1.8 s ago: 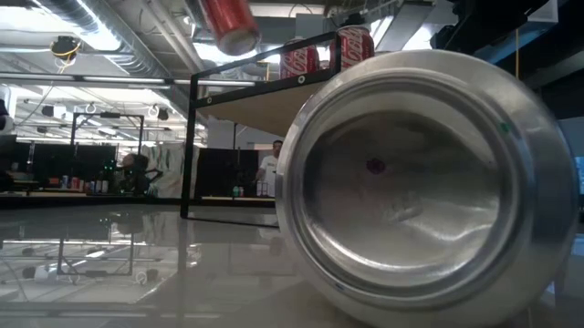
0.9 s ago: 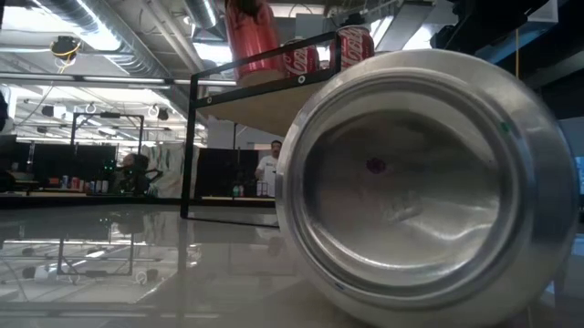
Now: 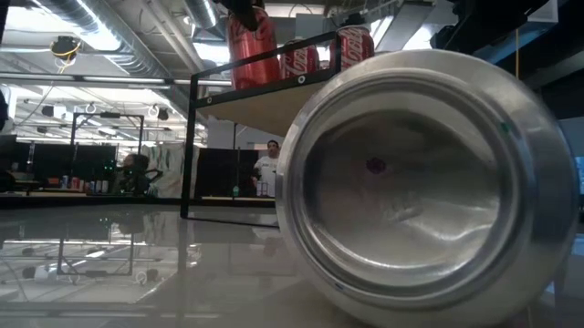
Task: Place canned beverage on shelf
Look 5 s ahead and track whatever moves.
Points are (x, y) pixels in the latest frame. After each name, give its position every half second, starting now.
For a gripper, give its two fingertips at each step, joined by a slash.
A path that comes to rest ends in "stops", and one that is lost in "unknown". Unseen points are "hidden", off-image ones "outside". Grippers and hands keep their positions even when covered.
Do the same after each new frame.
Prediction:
robot's left gripper: (264, 48)/(254, 32) (268, 50)/(258, 31) (269, 49)/(259, 30) (277, 39)/(271, 21) (267, 6)/outside outside outside (203, 10)/outside stops
robot's right gripper: (438, 67)/(418, 86) (438, 67)/(418, 86) (438, 67)/(418, 86) (438, 67)/(418, 86) (438, 67)/(418, 86) (438, 67)/(418, 86) outside/(396, 40) outside outside/(375, 58) outside/(394, 27) (505, 63)/(378, 92)

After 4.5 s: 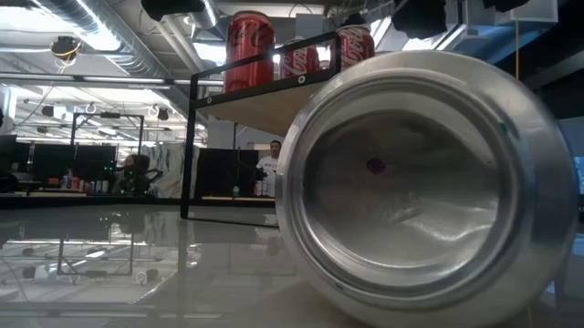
red Coca-Cola Zero can: (427, 189) (427, 189) (427, 189) (427, 189) (427, 189) (427, 189) (423, 190) (405, 190) (401, 187) (437, 174) (465, 161)
robot's right gripper: outside/(394, 27) (505, 63)/(378, 92) (509, 127)/(363, 141) (523, 153)/(360, 161) (526, 228)/(361, 208) (524, 226)/(360, 206) (520, 222)/(359, 204) (496, 220)/(367, 203) (492, 204)/(367, 194) (519, 164)/(397, 171) (519, 108)/(415, 124)

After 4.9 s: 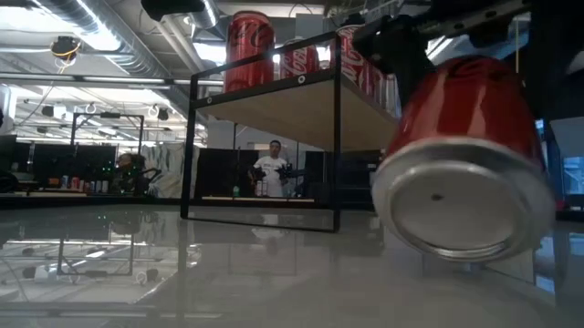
red Coca-Cola Zero can: (465, 164) (462, 147) (460, 130) (461, 121) (482, 143) (499, 160) (500, 159) (505, 159) (523, 159) stops
robot's right gripper: (520, 117)/(413, 132) (524, 114)/(432, 125) (525, 132)/(446, 132) (500, 87)/(430, 90) (528, 114)/(453, 115) (531, 131)/(455, 129) (541, 130)/(459, 132) (541, 130)/(459, 132) (567, 125)/(474, 133) (562, 126)/(471, 133) (580, 127)/(462, 136)

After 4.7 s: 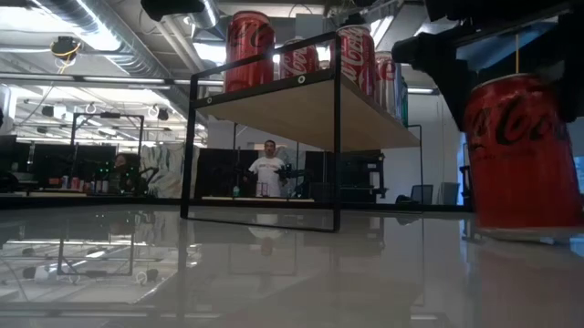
robot's left gripper: (205, 8)/outside (205, 8)/outside (205, 8)/outside (205, 8)/outside (205, 8)/outside (205, 7)/outside (205, 7)/outside (206, 6)/outside outside (158, 21)/outside (156, 49)/(143, 34)
robot's right gripper: (569, 126)/(467, 135) (582, 122)/(466, 133) outside/(502, 89) outside/(516, 85) (520, 48)/(516, 83) (482, 68)/(507, 92) (497, 107)/(519, 123) (519, 118)/(523, 130) (537, 115)/(513, 131) (556, 115)/(500, 132) (569, 116)/(491, 131)

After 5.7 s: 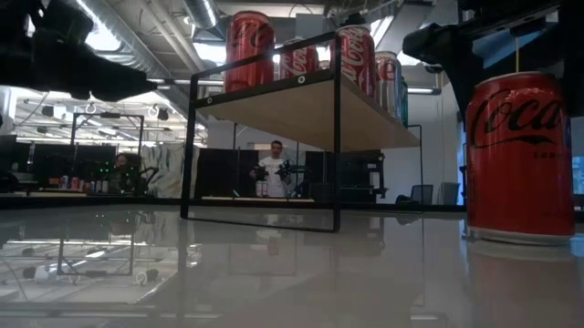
red Coca-Cola Zero can: (519, 159) (519, 159) (519, 159) (516, 159) (524, 89) (477, 30) (422, 29) (412, 25) (401, 20) (365, 14) (340, 26)
robot's right gripper: (561, 122)/(472, 130) (558, 121)/(474, 131) (557, 121)/(473, 131) (564, 117)/(476, 130) (582, 37)/(485, 75) outside/(450, 12) outside/(410, 15) outside/(399, 26) outside/(393, 13) outside/(364, 3) outside/(342, 10)

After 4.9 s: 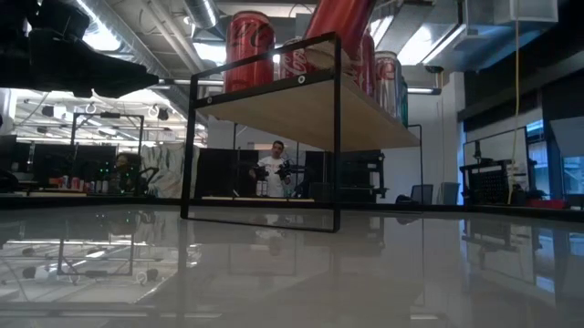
red Coca-Cola Zero can: (340, 23) (337, 38) (333, 41) (332, 41) (332, 41) (332, 41) (327, 41) (315, 42) (303, 43) stops
robot's right gripper: outside/(344, 4) (360, 8)/(339, 30) (355, 14)/(334, 33) (353, 17)/(334, 35) (353, 19)/(334, 36) (355, 15)/(335, 34) (358, 13)/(335, 36) (361, 10)/(333, 37) (367, 7)/(337, 37) outside/(322, 14) outside

